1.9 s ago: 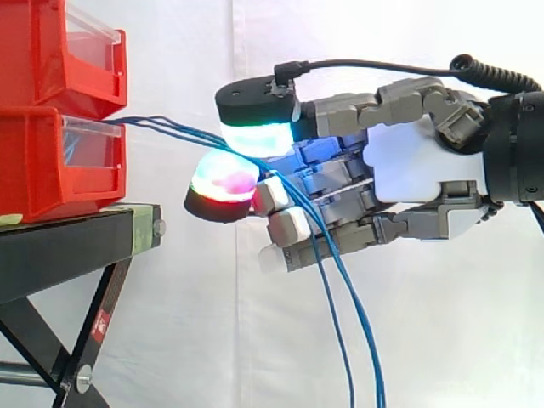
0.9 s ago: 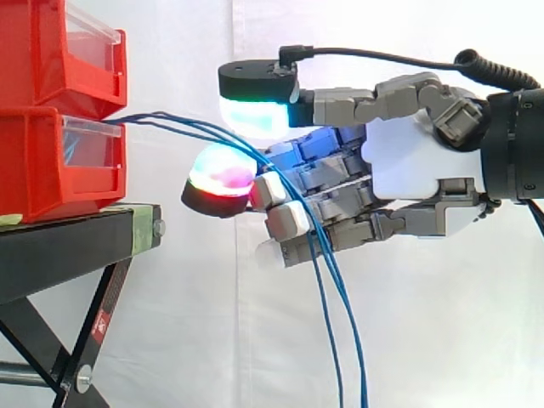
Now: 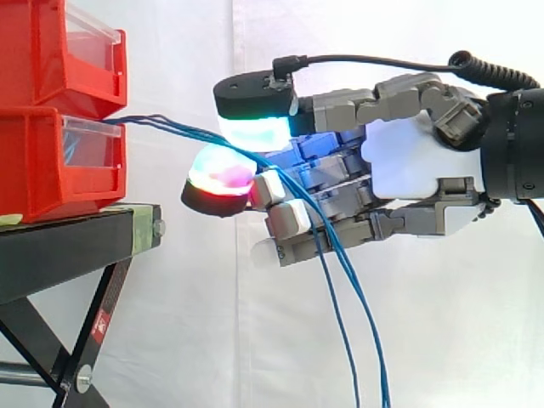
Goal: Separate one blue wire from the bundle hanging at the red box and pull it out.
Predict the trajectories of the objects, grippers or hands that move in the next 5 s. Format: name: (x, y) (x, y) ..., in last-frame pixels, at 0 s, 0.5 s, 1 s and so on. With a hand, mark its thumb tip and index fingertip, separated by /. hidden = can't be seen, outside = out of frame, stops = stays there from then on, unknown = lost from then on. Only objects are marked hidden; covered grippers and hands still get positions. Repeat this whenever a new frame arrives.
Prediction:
bundle of blue wires: (310, 202) (313, 202) (315, 202) (340, 198) (357, 196) (355, 196) (350, 196) (342, 197) (341, 196) (345, 194) (348, 195)
five-fingered robot hand: (244, 141)/(220, 159) (243, 141)/(220, 159) (243, 141)/(219, 159) (242, 140)/(222, 158) (241, 134)/(225, 156) (241, 134)/(226, 156) (242, 143)/(227, 156) (248, 171)/(224, 154) (244, 144)/(226, 152) (242, 122)/(229, 151) (241, 128)/(230, 152)

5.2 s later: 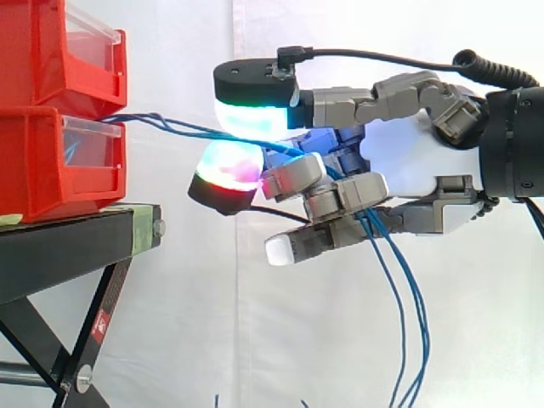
five-fingered robot hand: (241, 131)/(230, 153) (248, 176)/(230, 151) (244, 149)/(228, 149) (242, 131)/(228, 149) (241, 133)/(229, 150) (241, 137)/(230, 150) (241, 136)/(229, 150) (241, 135)/(229, 150) (241, 134)/(229, 150) (243, 142)/(226, 151) (244, 147)/(225, 152)

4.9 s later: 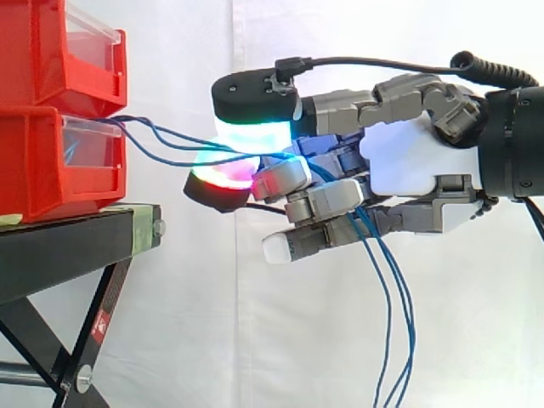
bundle of blue wires: (341, 194) (344, 193) (343, 194) (334, 196) (332, 196) (330, 196) (330, 196) (335, 195) (337, 195) stops
five-fingered robot hand: (244, 147)/(224, 152) (243, 145)/(225, 152) (243, 143)/(226, 153) (242, 136)/(229, 152) (242, 137)/(230, 152) (242, 139)/(231, 152) (242, 132)/(231, 152) (242, 121)/(232, 151) (243, 129)/(232, 152) (243, 137)/(231, 153) (243, 143)/(231, 154)

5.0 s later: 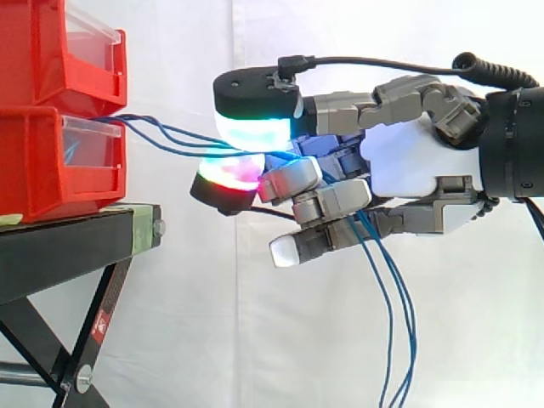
bundle of blue wires: (340, 196) (337, 196) (332, 197) (333, 197) (333, 197) (334, 197) (334, 196) (334, 187) (339, 169) (340, 171) (342, 173)
five-fingered robot hand: (243, 143)/(231, 154) (242, 141)/(231, 154) (241, 134)/(232, 156) (242, 124)/(232, 156) (242, 129)/(233, 156) (242, 127)/(233, 156) (241, 125)/(232, 154) (233, 105)/(225, 134) (215, 60)/(212, 84) (216, 77)/(212, 86) (217, 94)/(212, 88)

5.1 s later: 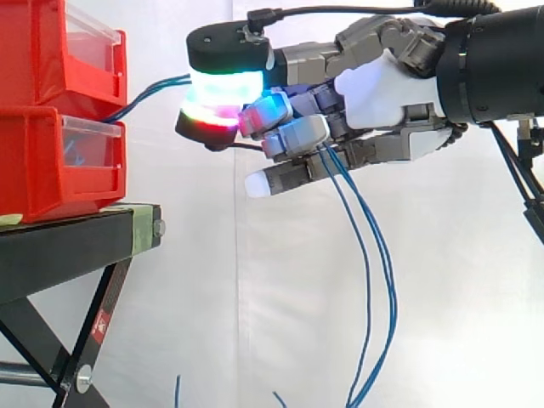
bundle of blue wires: (343, 173) (347, 172) (349, 173) (349, 174) (342, 175) (344, 174) (352, 172) (357, 171) (362, 170) (368, 170) (360, 173)
five-fingered robot hand: (217, 97)/(212, 88) (215, 64)/(214, 90) (215, 72)/(215, 92) (215, 79)/(215, 94) (220, 105)/(212, 92) (219, 86)/(211, 88) (216, 63)/(213, 87) (216, 63)/(214, 89) (216, 64)/(214, 91) (216, 79)/(213, 92) (218, 106)/(212, 94)

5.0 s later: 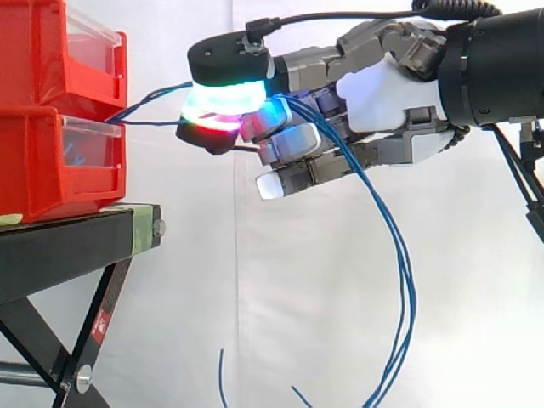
five-fingered robot hand: (218, 106)/(212, 94) (216, 66)/(212, 94) (215, 73)/(212, 95) (214, 80)/(211, 96) (216, 89)/(210, 96) (220, 109)/(208, 97) (219, 99)/(209, 99) (217, 89)/(210, 101) (218, 90)/(210, 103) (220, 105)/(211, 105) (222, 115)/(212, 106)

